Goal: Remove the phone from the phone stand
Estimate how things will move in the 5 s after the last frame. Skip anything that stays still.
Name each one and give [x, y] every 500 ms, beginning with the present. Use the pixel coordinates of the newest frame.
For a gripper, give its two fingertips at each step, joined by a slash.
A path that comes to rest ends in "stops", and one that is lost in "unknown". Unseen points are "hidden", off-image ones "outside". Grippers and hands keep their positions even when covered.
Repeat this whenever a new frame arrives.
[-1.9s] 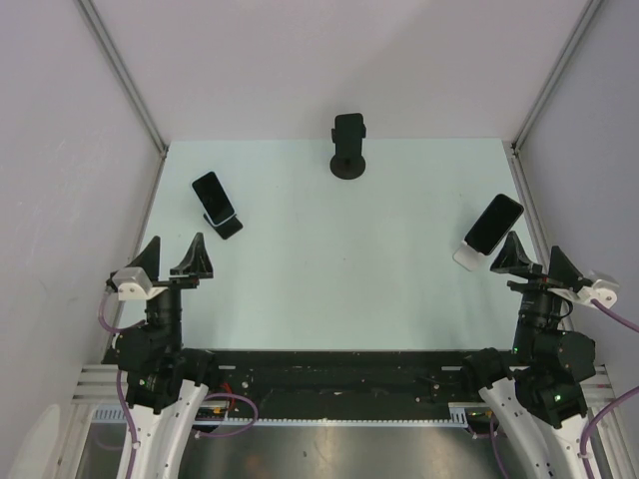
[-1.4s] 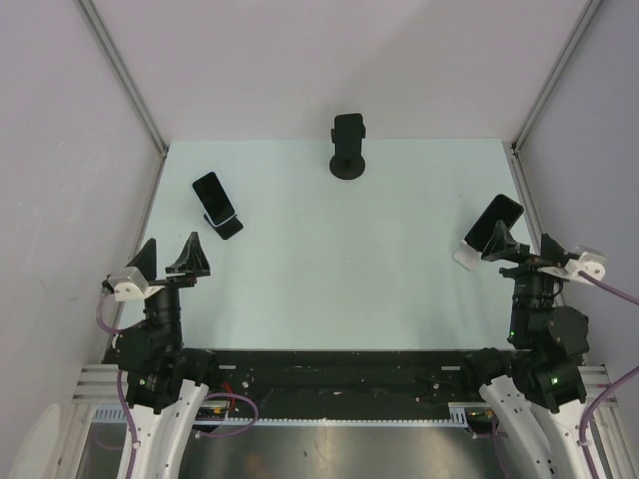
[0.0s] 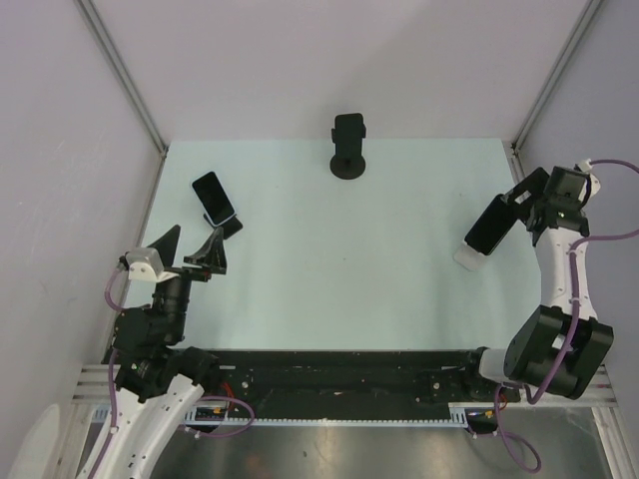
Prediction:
black phone: [494, 224] [494, 224] [494, 224] [494, 224] [489, 221] [489, 213] [455, 211] [412, 227] [377, 249] [353, 265] [350, 265]
robot's left gripper: [180, 224]/[220, 226] [182, 224]/[222, 226] [191, 221]/[231, 225] [199, 220]/[238, 225] [202, 221]/[241, 226] [202, 220]/[242, 227] [216, 221]/[253, 228] [258, 223]/[289, 230] [303, 244]/[332, 251] [327, 262]/[356, 271] [335, 272]/[364, 282]
robot's right gripper: [511, 199]/[536, 225] [501, 204]/[519, 226] [500, 203]/[515, 219] [505, 197]/[516, 209] [506, 198]/[511, 204] [510, 195]/[512, 197] [481, 183]/[483, 184] [408, 200]/[410, 201] [368, 227]/[370, 228] [357, 238]/[359, 238] [355, 238]/[357, 239]

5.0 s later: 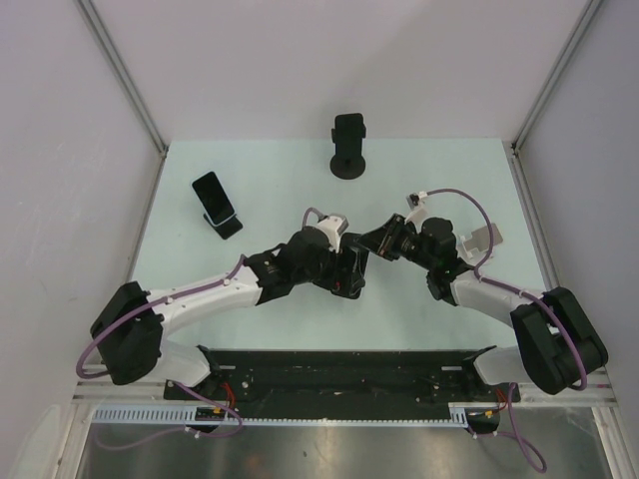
black phone: [350, 265] [349, 267] [342, 269] [323, 281] [319, 284] [319, 284] [319, 284] [307, 288] [291, 291] stops
robot's left gripper: [335, 272]/[364, 283] [337, 276]/[363, 287] [333, 277]/[357, 287] [303, 270]/[310, 271] [284, 278]/[315, 286] [309, 266]/[338, 279] [313, 269]/[340, 284] [303, 274]/[328, 282] [278, 280]/[304, 279] [276, 280]/[305, 279] [269, 278]/[302, 277]
robot's right gripper: [355, 238]/[357, 239] [355, 240]/[356, 240] [350, 239]/[361, 242] [371, 236]/[394, 240] [385, 241]/[410, 245] [388, 243]/[415, 247] [390, 246]/[418, 250] [392, 247]/[419, 251] [392, 247]/[419, 251] [393, 247]/[420, 251] [401, 246]/[430, 251]

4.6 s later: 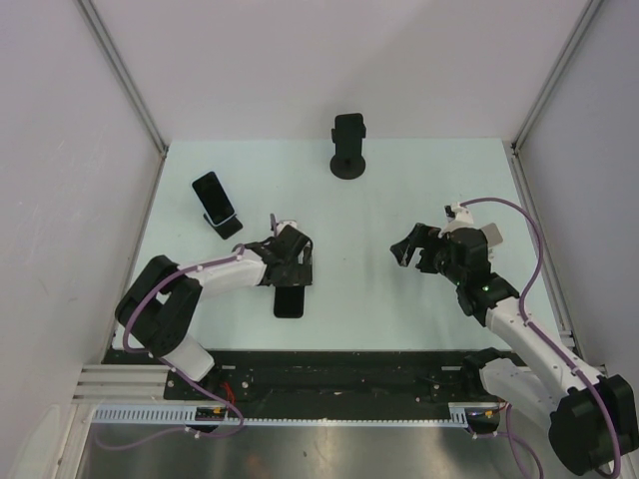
white phone stand: [475, 246] [475, 246] [475, 246] [475, 246] [475, 246] [473, 245] [460, 235] [437, 208] [421, 188] stops
robot's left gripper: [272, 280]/[304, 279] [268, 269]/[302, 267] [238, 220]/[276, 224] [223, 232]/[262, 239] [224, 233]/[263, 240] [225, 233]/[264, 240] [227, 232]/[265, 240] stops
robot's right gripper: [393, 247]/[421, 251] [408, 243]/[439, 251] [458, 228]/[490, 246] [474, 225]/[501, 248] [480, 226]/[503, 250] [482, 228]/[499, 245] [460, 210]/[482, 221] [429, 183]/[451, 181] [410, 174]/[429, 169] [417, 172]/[438, 173] [415, 172]/[435, 172]

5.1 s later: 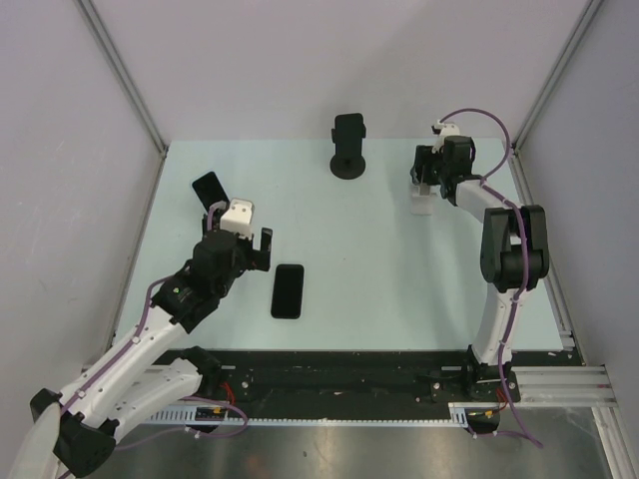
phone with light blue case: [214, 198] [214, 198] [214, 198] [214, 198] [214, 198] [214, 198] [214, 198] [214, 198] [214, 198] [212, 197] [236, 210]
robot's left gripper: [230, 234]/[267, 242] [228, 234]/[266, 241] [218, 232]/[257, 237] [189, 236]/[226, 227] [177, 213]/[210, 196] [181, 196]/[213, 179] [186, 191]/[216, 174] [191, 197]/[219, 181] [193, 195]/[218, 180] [192, 194]/[216, 180] [196, 180]/[223, 169]
robot's right gripper: [413, 172]/[433, 171] [406, 177]/[435, 175] [425, 157]/[458, 159] [418, 188]/[451, 193] [419, 213]/[451, 214] [427, 222]/[461, 225] stops

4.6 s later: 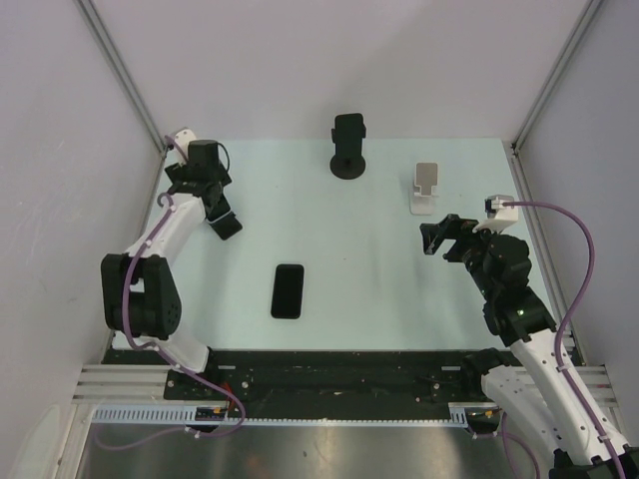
phone with light blue case: [211, 195] [245, 216] [280, 237] [302, 266] [314, 281] [321, 292] stops
robot's left gripper: [189, 190]/[214, 176] [208, 178]/[236, 169] [265, 209]/[294, 209] [305, 262]/[331, 265] [312, 277]/[338, 280] [313, 276]/[339, 279] [311, 276]/[338, 278] [310, 277]/[337, 279] [308, 277]/[338, 278] [309, 276]/[336, 277] [307, 275]/[333, 274]

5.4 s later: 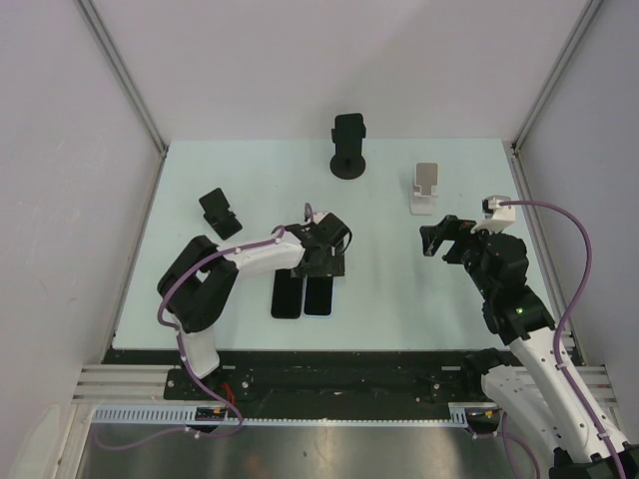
black folding phone stand: [220, 214] [220, 214] [220, 214] [220, 214] [220, 214] [220, 214] [224, 206] [251, 199] [282, 205] [289, 211] [297, 217]
robot's left gripper: [306, 274]/[336, 273] [306, 266]/[339, 263] [278, 252]/[311, 244] [203, 227]/[232, 210] [196, 206]/[224, 190] [200, 206]/[225, 192] [203, 205]/[224, 193] [227, 182]/[250, 170] [265, 193]/[290, 186] [274, 198]/[298, 193] [276, 199]/[300, 194]
robot's right gripper: [423, 227]/[456, 230] [423, 227]/[456, 230] [423, 227]/[456, 230] [420, 228]/[453, 230] [418, 229]/[451, 230] [417, 227]/[450, 228] [409, 229]/[439, 226] [366, 237]/[390, 228] [321, 230]/[335, 229] [309, 216]/[318, 221] [305, 218]/[312, 223]

